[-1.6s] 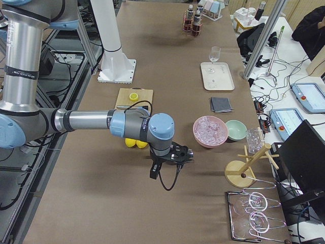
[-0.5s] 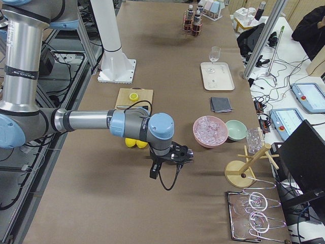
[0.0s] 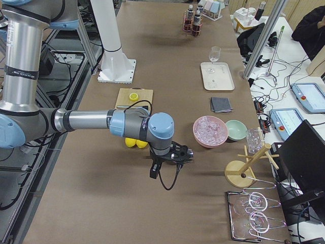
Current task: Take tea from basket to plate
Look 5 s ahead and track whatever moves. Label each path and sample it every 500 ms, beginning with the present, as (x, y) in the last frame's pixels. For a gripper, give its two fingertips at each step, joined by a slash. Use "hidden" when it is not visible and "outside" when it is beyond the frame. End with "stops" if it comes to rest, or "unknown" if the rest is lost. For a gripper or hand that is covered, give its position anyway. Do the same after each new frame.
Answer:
robot's right gripper: (162, 157)/(156, 175) (162, 157)/(156, 175) (162, 157)/(156, 175) (162, 157)/(156, 175) (162, 158)/(156, 175) (163, 156)/(157, 174) (163, 155)/(157, 173) (164, 153)/(158, 171) (174, 142)/(170, 160) (185, 122)/(184, 138) (189, 103)/(189, 118)

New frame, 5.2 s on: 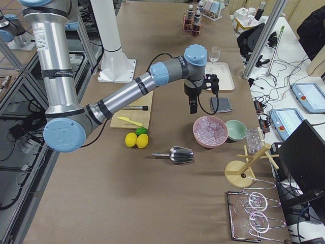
tea bottle with white cap: (197, 24) (195, 23) (194, 23) (194, 22) (195, 23) (197, 23) (197, 26) (195, 31) (194, 36) (191, 42) (187, 48)
copper wire basket: (192, 23) (191, 23) (190, 22) (189, 21) (191, 22) (193, 22) (192, 25) (190, 30) (188, 34) (184, 40) (179, 46)
tea bottle with white cap: (189, 19) (188, 18) (186, 17) (186, 17) (187, 17) (189, 18) (188, 21) (186, 25) (184, 30) (180, 35) (176, 41)
tea bottle with white cap: (199, 15) (197, 15) (196, 14) (196, 14) (198, 14) (199, 14) (199, 17) (197, 21) (195, 26) (190, 31) (186, 36)
robot's left gripper: outside (197, 0)/(192, 1) outside outside outside outside (199, 0)/(197, 0) (199, 4)/(196, 4) (196, 11)/(194, 11) (194, 17)/(191, 17) (189, 21)/(187, 21)
robot's right gripper: (191, 98)/(192, 113) (196, 97)/(199, 111) (200, 95)/(205, 109) (202, 91)/(208, 104) (202, 90)/(208, 104) (202, 90)/(208, 104) (202, 90)/(208, 103) (202, 89)/(208, 103) (203, 88)/(209, 101) (204, 86)/(211, 99) (207, 85)/(214, 98)

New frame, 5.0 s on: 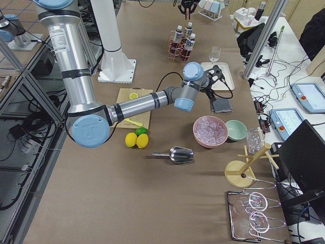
tea bottle with white cap: (188, 48) (183, 53) (179, 58) (178, 61) (177, 64) (177, 65) (176, 65) (176, 66) stops
copper wire basket: (180, 45) (175, 50) (170, 54) (169, 57) (169, 60) (169, 62) stops
tea bottle with white cap: (176, 40) (171, 45) (166, 49) (165, 53) (164, 56) (164, 58) (164, 59) (164, 59) hidden hidden hidden
tea bottle with white cap: (186, 36) (182, 40) (177, 44) (176, 47) (176, 50) (175, 52) (175, 52) (175, 53) hidden hidden hidden
robot's left gripper: (190, 21)/(187, 21) (185, 26)/(183, 26) (181, 30)/(178, 31) (174, 37)/(171, 37) (173, 38)/(170, 39) stops
robot's right gripper: (207, 86)/(214, 98) (207, 79)/(215, 91) (206, 77)/(216, 88) (205, 71)/(215, 82) (202, 64)/(211, 75) (196, 59)/(204, 70) (193, 51)/(202, 61) (187, 49)/(196, 58) (182, 49)/(190, 58) (179, 49)/(187, 57) (177, 50)/(185, 58)

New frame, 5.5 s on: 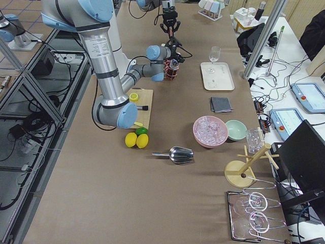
tea bottle with white cap: (173, 67) (174, 66) (175, 65) (174, 63) (174, 61) (173, 59) (172, 57) (173, 54) (178, 53) (185, 52) (201, 57)
copper wire basket: (168, 63) (168, 63) (168, 63) (167, 63) (167, 63) (167, 63) (166, 63) (166, 62) (167, 62) (168, 60) (175, 51)
tea bottle with white cap: hidden hidden hidden hidden hidden hidden hidden hidden hidden (173, 51) (181, 43)
robot's left gripper: (173, 40)/(171, 40) (173, 40)/(171, 40) (173, 40)/(171, 40) (173, 39)/(171, 40) (173, 39)/(171, 40) (173, 40)/(171, 40) (174, 40)/(171, 40) (174, 39)/(171, 40) (174, 39)/(171, 40) (175, 38)/(173, 38) (183, 31)/(180, 31)
robot's right gripper: (176, 50)/(185, 59) (178, 52)/(184, 58) (180, 54)/(183, 57) (179, 52)/(182, 55) (178, 48)/(181, 52) (177, 46)/(180, 49) (175, 45)/(178, 48) (174, 43)/(177, 46) (180, 39)/(183, 42) (188, 36)/(192, 39) (204, 41)/(208, 44)

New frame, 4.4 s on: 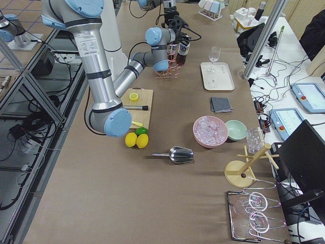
tea bottle with white cap: (183, 51) (198, 57) (213, 62) (219, 66) (218, 68) (218, 70) (217, 71) stops
copper wire basket: (167, 62) (174, 52) (181, 43) (186, 33) (189, 24) (191, 18) (191, 16) (192, 14) (193, 15) (193, 17) (193, 19)
tea bottle with white cap: hidden hidden (181, 36) (182, 30) (185, 20) (187, 14) (187, 13) (188, 11) (189, 12) (190, 14) (190, 15)
tea bottle with white cap: (172, 52) (180, 44) (188, 35) (192, 27) (194, 17) (195, 12) (196, 10) (197, 9) (198, 10) (198, 11) (199, 13)
robot's left gripper: (175, 39)/(172, 39) (181, 32)/(179, 33) (191, 21)/(188, 22) (198, 8)/(195, 8) outside outside outside outside outside outside outside
robot's right gripper: (187, 36)/(190, 39) (201, 40)/(205, 43) (219, 47)/(222, 50) (224, 50)/(227, 53) (222, 54)/(226, 57) (222, 58)/(225, 60) (221, 59)/(224, 62) (218, 56)/(226, 63) (217, 49)/(226, 57) (211, 49)/(220, 58) (204, 69)/(208, 80)

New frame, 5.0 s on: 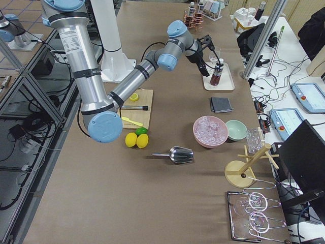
robot's right gripper: (204, 66)/(208, 77) (202, 102)/(204, 115) (190, 135)/(189, 152) (184, 152)/(181, 169) (182, 154)/(179, 172) (180, 154)/(177, 172) stops

